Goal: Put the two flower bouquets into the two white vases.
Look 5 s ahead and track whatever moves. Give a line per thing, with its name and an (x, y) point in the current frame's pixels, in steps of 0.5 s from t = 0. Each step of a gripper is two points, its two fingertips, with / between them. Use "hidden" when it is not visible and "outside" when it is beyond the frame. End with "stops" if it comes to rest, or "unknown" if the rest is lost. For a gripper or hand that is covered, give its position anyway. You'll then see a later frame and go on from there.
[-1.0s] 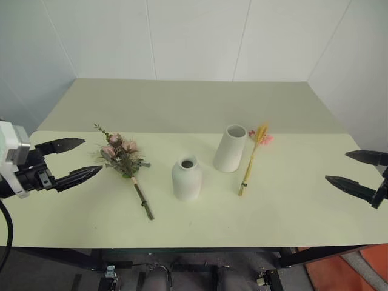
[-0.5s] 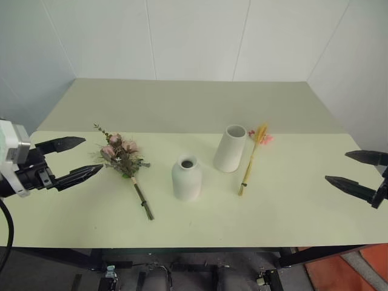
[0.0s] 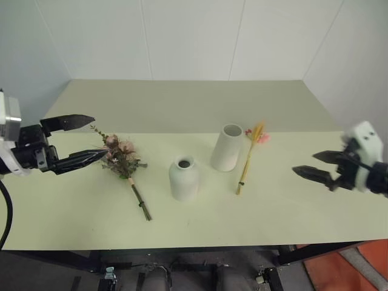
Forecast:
yellow wheat bouquet with pink flowers: (251, 153) (254, 154) (250, 152) (245, 150) (247, 151) (258, 151) (265, 114) (252, 82) (241, 53) (237, 66) (233, 81)
pink rose bouquet: (123, 167) (125, 166) (122, 167) (118, 168) stops
left gripper: (95, 119)/(108, 151) (99, 123)/(110, 154) (100, 125)/(111, 156) (99, 127)/(110, 157) (100, 129)/(111, 158) (100, 130)/(113, 159) (104, 129)/(116, 158) (107, 128)/(118, 157) (109, 127)/(119, 156) (117, 150)/(122, 170) (125, 175)/(126, 185)
right gripper: (312, 155)/(292, 169) (258, 163)/(253, 169) (250, 160)/(246, 166) (246, 156)/(243, 161) (241, 157)/(239, 161) (253, 155)/(251, 158) (257, 129)/(255, 132) (243, 104)/(242, 107) (232, 81)/(230, 84) (240, 99)/(236, 110) (248, 118)/(242, 139)

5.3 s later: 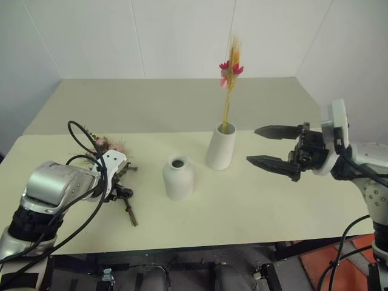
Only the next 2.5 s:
pink rose bouquet: (115, 170) (118, 98) (139, 37) (173, 47) (209, 96) (212, 121)
left gripper: (131, 192)/(128, 195) (119, 137)/(116, 139) (154, 81)/(154, 84) (181, 104)/(183, 108) (187, 131)/(191, 141) (147, 135)/(154, 156)
right gripper: (254, 131)/(246, 158) (254, 141)/(250, 169) (254, 145)/(248, 172) (255, 146)/(249, 173) (260, 146)/(254, 174) (268, 150)/(262, 177)

